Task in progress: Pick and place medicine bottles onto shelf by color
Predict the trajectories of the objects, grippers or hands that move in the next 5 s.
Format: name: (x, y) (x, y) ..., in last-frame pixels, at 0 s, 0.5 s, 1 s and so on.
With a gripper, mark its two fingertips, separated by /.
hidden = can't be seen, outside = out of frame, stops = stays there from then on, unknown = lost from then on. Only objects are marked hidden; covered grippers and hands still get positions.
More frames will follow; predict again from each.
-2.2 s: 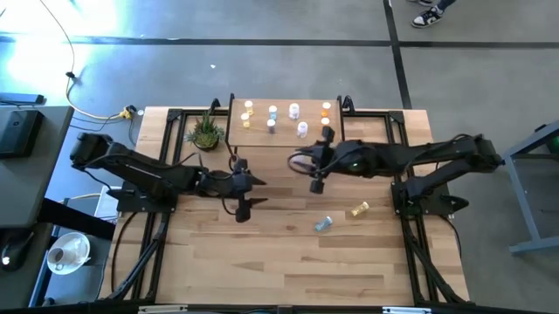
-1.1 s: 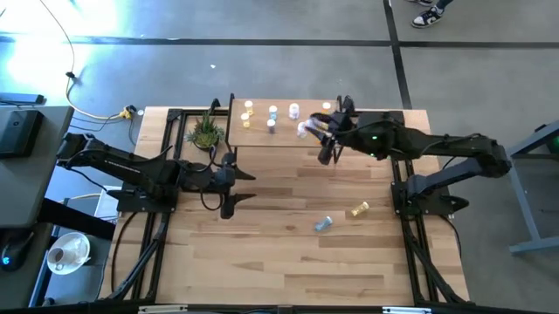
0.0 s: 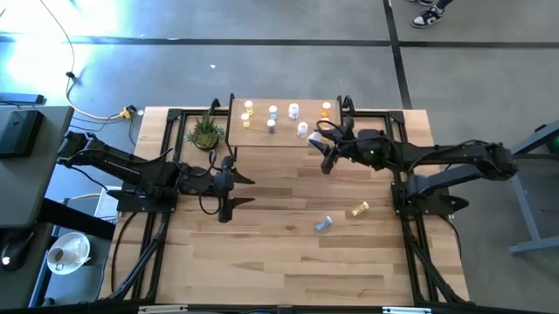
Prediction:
white medicine bottle: (314, 140) (308, 134) (306, 134) (304, 133) (303, 133) stops
robot's right gripper: (310, 140)/(314, 133) (299, 136)/(303, 130) (299, 134)/(304, 127) (299, 130)/(303, 124) (296, 135)/(301, 129) (296, 134)/(301, 129) (296, 134)/(301, 128) (296, 135)/(302, 127) (294, 131)/(300, 123) (294, 110)/(301, 102) (294, 101)/(300, 93)

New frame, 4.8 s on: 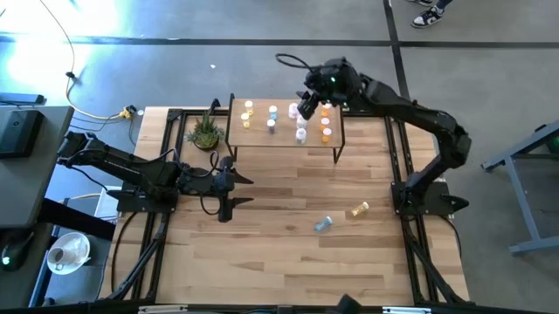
robot's right gripper: (297, 94)/(304, 86) (290, 108)/(295, 101) (291, 108)/(297, 100) (292, 106)/(300, 96) (291, 112)/(298, 103) (292, 111)/(297, 104) (296, 107)/(300, 102) (305, 104)/(309, 99) (302, 106)/(306, 101) stops

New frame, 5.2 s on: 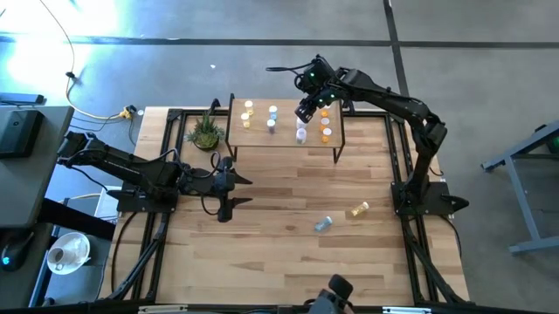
robot's right gripper: (300, 108)/(306, 102) (306, 102)/(311, 96) (316, 129)/(319, 120) (334, 165)/(337, 156) (349, 185)/(356, 180) (354, 198)/(363, 197) (358, 209)/(366, 208) (358, 211)/(364, 205) (359, 216)/(360, 207) (356, 217)/(355, 208) (357, 217)/(356, 209)

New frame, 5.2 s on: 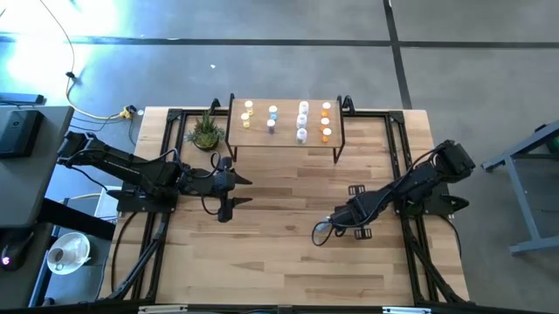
yellow medicine bottle: hidden hidden hidden hidden hidden hidden hidden (329, 204) (317, 207) (299, 208) (286, 211)
robot's left gripper: (252, 184)/(253, 199) (252, 184)/(253, 199) (252, 184)/(253, 198) (252, 184)/(253, 198) (252, 184)/(253, 199) (252, 184)/(253, 199) (253, 184)/(253, 199) (253, 184)/(252, 199) (255, 184)/(253, 199) (256, 186)/(252, 199) (259, 209)/(254, 219)
robot's right gripper: (357, 216)/(356, 210) (356, 216)/(356, 209) (360, 216)/(359, 207) (360, 216)/(360, 209) (359, 214)/(359, 210) (348, 204)/(349, 200) (328, 199)/(330, 195) (322, 201)/(324, 198) (314, 202)/(317, 200) (295, 200)/(297, 200) (283, 203)/(284, 204)

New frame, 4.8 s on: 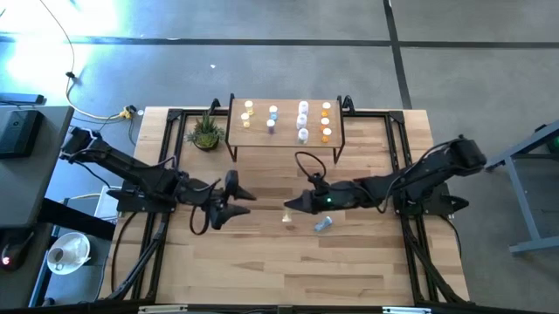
yellow medicine bottle: (287, 211) (285, 210) (285, 212) (285, 214) (286, 215) (286, 215) (285, 210) (280, 200) (263, 188) (248, 174) (246, 162)
robot's left gripper: (256, 199)/(251, 210) (269, 216)/(265, 224) (283, 221)/(280, 225) (290, 215)/(288, 217) (291, 215)/(289, 216) (290, 214)/(289, 215) (289, 209)/(288, 212) (283, 198)/(284, 202) (264, 183)/(265, 188) (246, 169)/(248, 174) (246, 159)/(248, 164)
robot's right gripper: (285, 203)/(287, 204) (282, 203)/(284, 204) (284, 208)/(285, 209) (284, 208)/(285, 209) (284, 208)/(286, 209) (283, 205)/(285, 205) (281, 195)/(284, 192) (284, 184)/(285, 176) (283, 180)/(284, 169) (272, 165)/(274, 155) (250, 167)/(252, 157)

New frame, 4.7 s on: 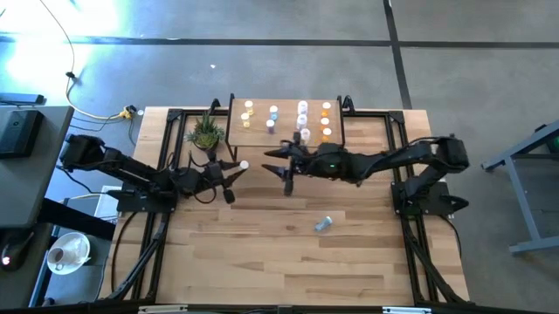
yellow medicine bottle: (245, 167) (246, 162) (246, 162) (247, 163) (247, 163) (247, 163) (247, 164) (247, 164) (248, 163) (248, 156) (248, 148)
robot's left gripper: (245, 164)/(247, 169) (247, 157)/(249, 162) (249, 160)/(250, 165) (249, 160)/(250, 165) (249, 159)/(250, 164) (250, 161)/(251, 166) (250, 160)/(251, 165) (250, 160)/(251, 166) (249, 156)/(252, 168) (245, 149)/(250, 162) (239, 146)/(245, 159)
robot's right gripper: (264, 164)/(266, 154) (246, 167)/(248, 157) (247, 163)/(249, 153) (245, 163)/(247, 153) (244, 164)/(246, 154) (244, 163)/(246, 153) (244, 166)/(245, 158) (244, 166)/(245, 159) (245, 166)/(246, 159) (246, 155)/(247, 149) (245, 144)/(247, 137)

